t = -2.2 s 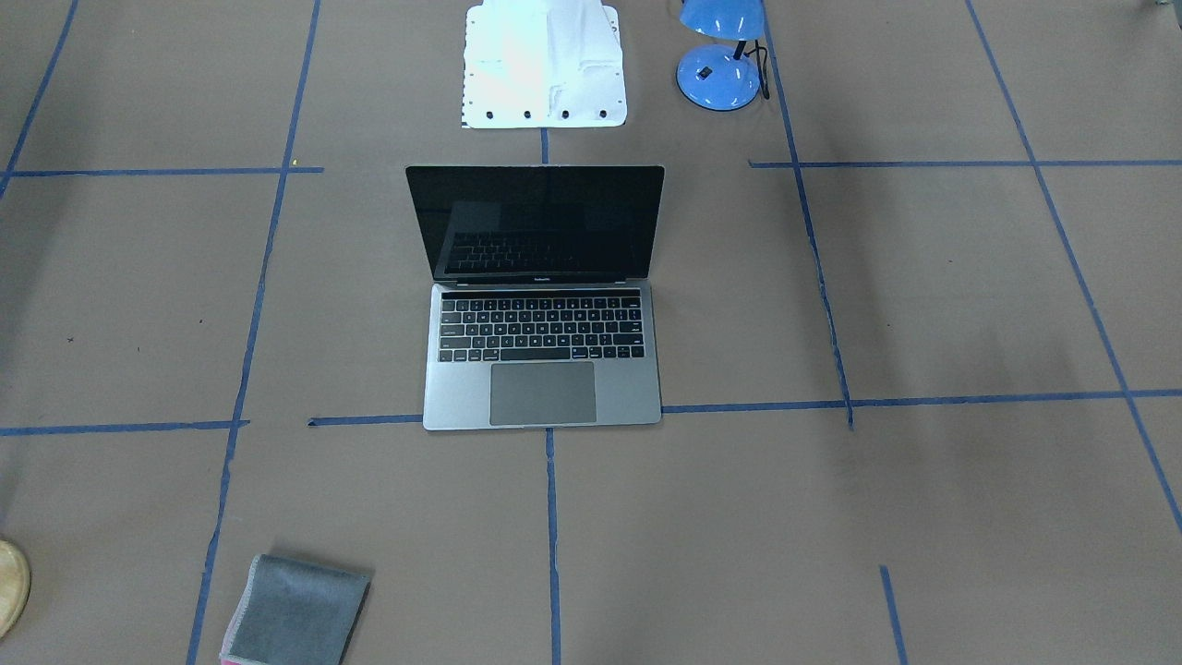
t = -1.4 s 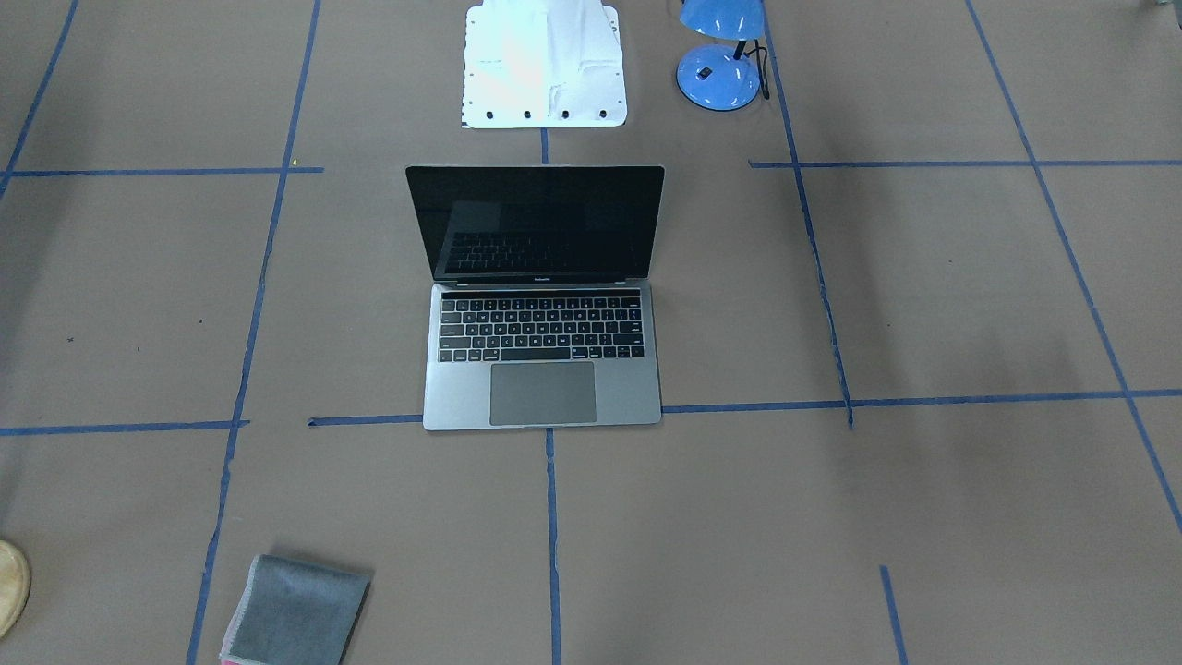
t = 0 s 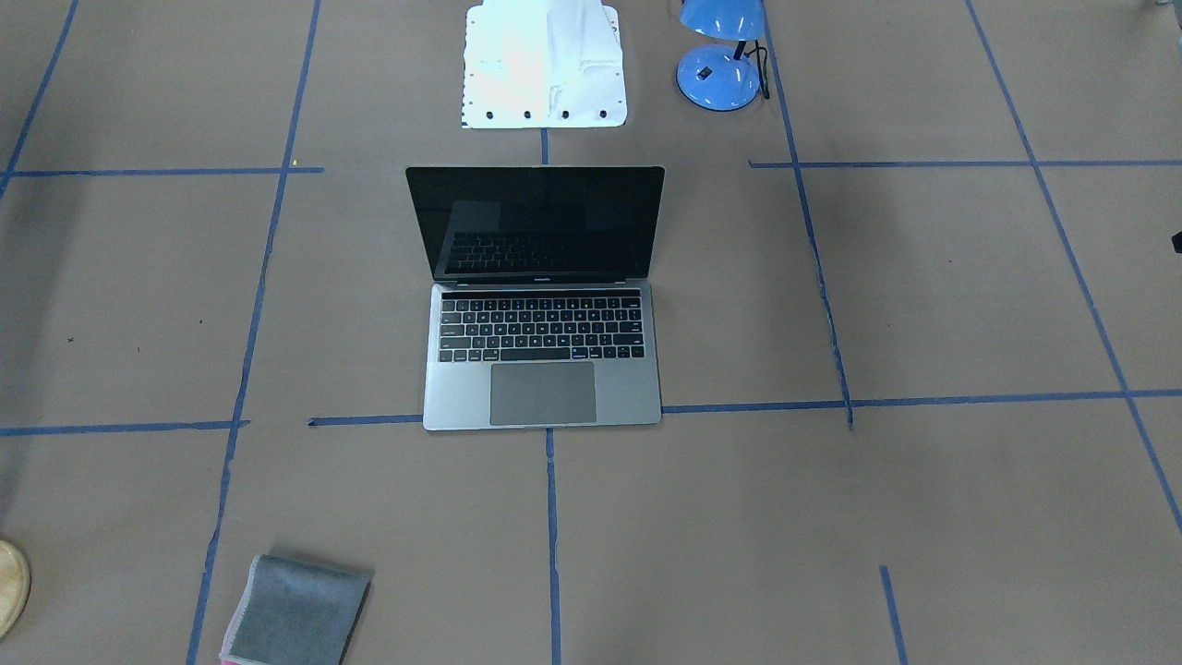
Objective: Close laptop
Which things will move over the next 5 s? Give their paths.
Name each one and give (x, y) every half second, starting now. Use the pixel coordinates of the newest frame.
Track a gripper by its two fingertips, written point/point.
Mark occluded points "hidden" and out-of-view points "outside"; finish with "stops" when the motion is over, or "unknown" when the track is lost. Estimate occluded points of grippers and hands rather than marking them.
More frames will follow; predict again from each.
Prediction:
robot's left gripper: outside/(1180, 248) (1130, 249)/(1058, 238) (980, 231)/(920, 219) (853, 223)/(800, 206) (811, 214)/(760, 196) (777, 198)/(732, 177) (712, 178)/(700, 172) (669, 161)/(668, 160) (633, 145)/(633, 144) (629, 149)/(628, 148) (617, 158)/(616, 158)
robot's right gripper: outside outside outside outside (143, 187)/(95, 206) (255, 154)/(218, 182) (313, 157)/(309, 161) (360, 158)/(360, 158) (420, 167)/(420, 167) (447, 176)/(447, 176) (456, 182)/(456, 182)

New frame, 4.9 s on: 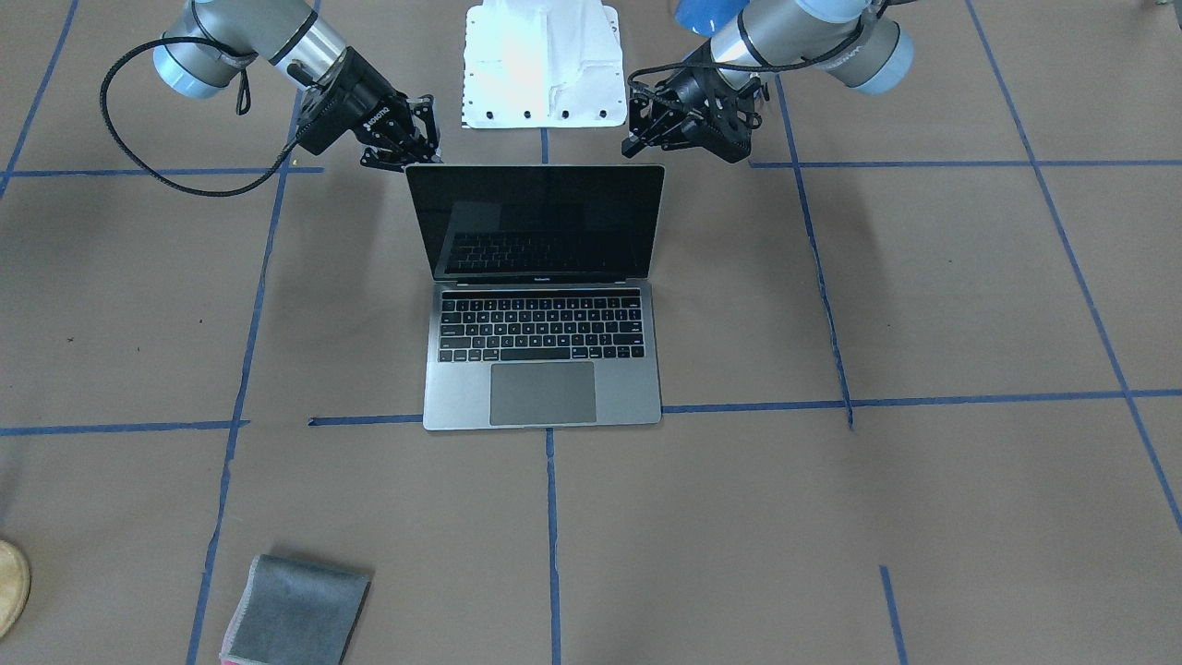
silver laptop: (539, 297) (539, 298) (539, 304) (540, 320) (541, 336) (541, 345) stops
robot's left gripper: (618, 156)/(617, 156) (617, 173)/(617, 173) (617, 189)/(616, 189) (617, 214)/(617, 214) (622, 231)/(621, 231) (619, 241)/(618, 241) (616, 275)/(616, 275) (623, 305)/(623, 305) (622, 328)/(622, 328) (619, 358)/(619, 358) (623, 375)/(623, 375)
robot's right gripper: (455, 182)/(455, 182) (458, 186)/(458, 186) (465, 197)/(465, 197) (480, 213)/(480, 213) (485, 241)/(485, 241) (481, 276)/(481, 276) (471, 294)/(471, 294) (479, 315)/(479, 315) (476, 343)/(476, 343) (465, 364)/(465, 364) (471, 378)/(471, 378)

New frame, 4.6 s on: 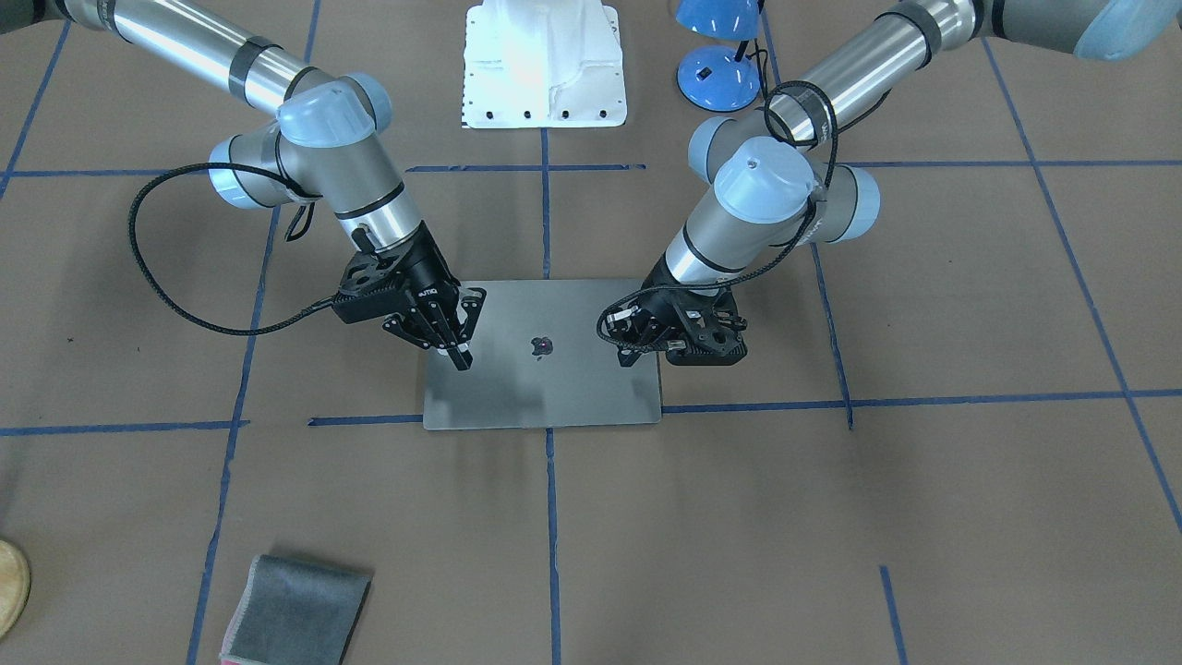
robot's left gripper: (620, 365)/(619, 365) (626, 377)/(626, 377) (639, 388)/(638, 388) (638, 388)/(638, 388) (645, 391)/(636, 392) (773, 397)/(715, 403) (927, 364)/(859, 367) (1117, 299)/(1041, 298) outside/(1152, 232) outside outside
robot's right gripper: (466, 367)/(466, 367) (472, 381)/(472, 381) (475, 380)/(475, 380) (467, 385)/(467, 385) (451, 388)/(438, 390) (363, 360)/(294, 367) (187, 308)/(94, 318) outside outside outside outside

